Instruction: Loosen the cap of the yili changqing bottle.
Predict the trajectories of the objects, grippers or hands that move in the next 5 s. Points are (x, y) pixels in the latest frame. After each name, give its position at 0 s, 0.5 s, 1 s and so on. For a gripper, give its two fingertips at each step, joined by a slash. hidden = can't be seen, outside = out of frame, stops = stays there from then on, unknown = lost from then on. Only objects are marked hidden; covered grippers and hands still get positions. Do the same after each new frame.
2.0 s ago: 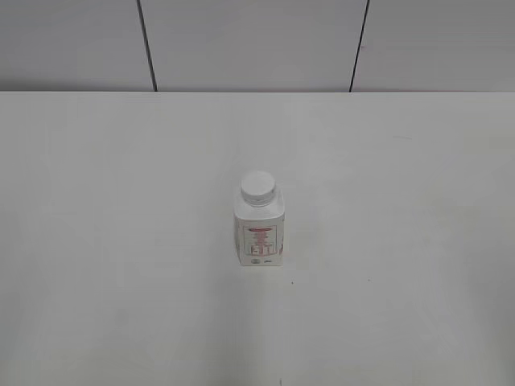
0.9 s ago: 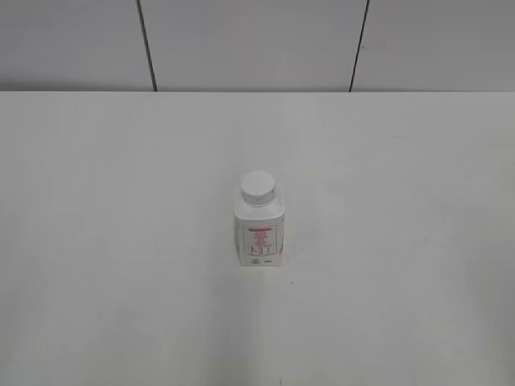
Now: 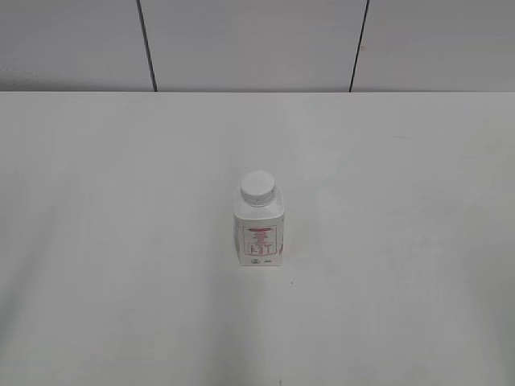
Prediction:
robot's left gripper: outside outside outside outside/(3, 50) (5, 65)/(47, 72) (46, 93)/(83, 102) (72, 139)/(106, 148) (100, 144)/(119, 155) (164, 188)/(170, 211) (207, 203)/(211, 234) (239, 203)/(243, 236)

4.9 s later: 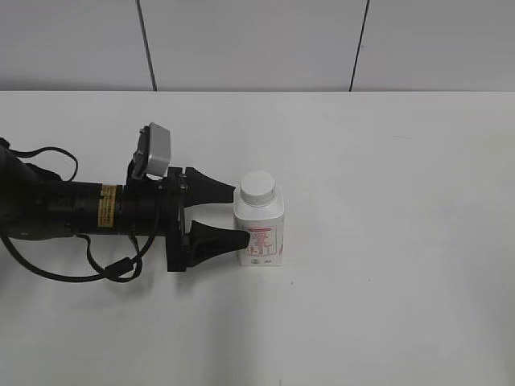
robot's left gripper: (231, 202)/(236, 234) (249, 210)/(253, 240) (250, 214)/(253, 233) (250, 214)/(253, 233) (250, 214)/(253, 233) (250, 217)/(253, 237) stops
robot's right gripper: outside outside outside outside outside outside outside (386, 134)/(430, 130) (261, 129)/(303, 125) (225, 177)/(267, 168) (226, 179)/(271, 172)

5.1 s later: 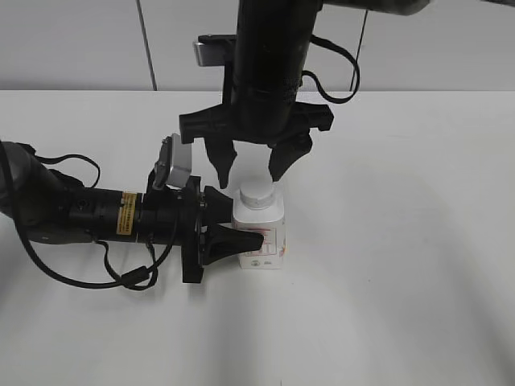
robot's right gripper: (226, 182)/(271, 175) (230, 188)/(274, 180) (237, 191)/(281, 183) (244, 195)/(277, 189) (247, 200)/(272, 184) (261, 203)/(261, 178) (254, 202)/(258, 167) (231, 162)/(274, 143) (234, 183)/(282, 172) (236, 194)/(284, 183) (244, 192)/(276, 185)

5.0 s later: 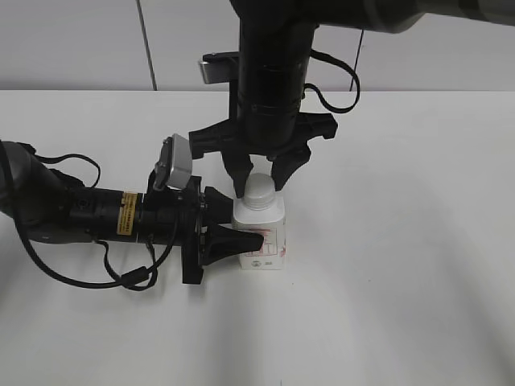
white bottle cap: (259, 188) (258, 187) (258, 187) (258, 187) (258, 187) (258, 187) (259, 188) (259, 189) (259, 189) (260, 187) (268, 160)
robot's right gripper: (244, 192)/(276, 185) (252, 199)/(267, 177) (251, 201)/(264, 175) (237, 192)/(276, 169) (231, 186)/(281, 179) (238, 196)/(282, 189) (241, 199)/(273, 192) (258, 202)/(266, 177) (266, 203)/(260, 177) (272, 201)/(257, 177) (279, 177)/(264, 152)

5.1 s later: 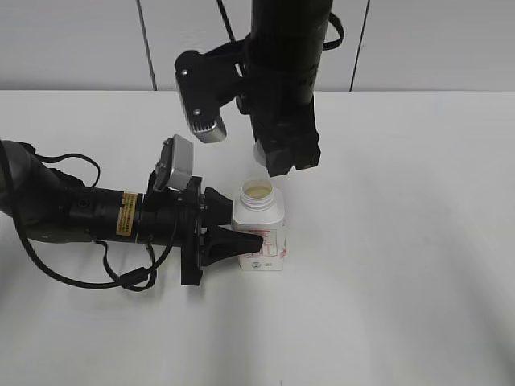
white bottle cap: (270, 151) (327, 156) (369, 173) (363, 222) (350, 250) (348, 257) stops
robot's left gripper: (251, 225)/(252, 244) (251, 225)/(252, 244) (251, 225)/(252, 244) (251, 225)/(252, 244) (251, 225)/(252, 244) (250, 224)/(251, 253) (229, 221)/(229, 252) (183, 167)/(190, 197) (57, 87)/(85, 107) outside/(27, 151) outside/(13, 193)
robot's right gripper: (278, 172)/(264, 146) (287, 155)/(299, 130) (366, 181)/(391, 167) (344, 227)/(372, 221) (335, 252)/(365, 248) (320, 236)/(364, 230) (321, 219)/(364, 213) (327, 194)/(370, 186) (334, 176)/(377, 166) (352, 162)/(396, 149) (429, 133)/(476, 127)

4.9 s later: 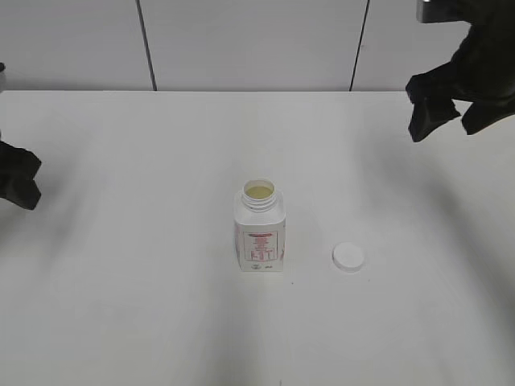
robot's left gripper: outside/(24, 194) outside outside outside outside outside stops
robot's right gripper: (411, 138)/(456, 130) (472, 135)/outside outside outside outside outside outside outside stops

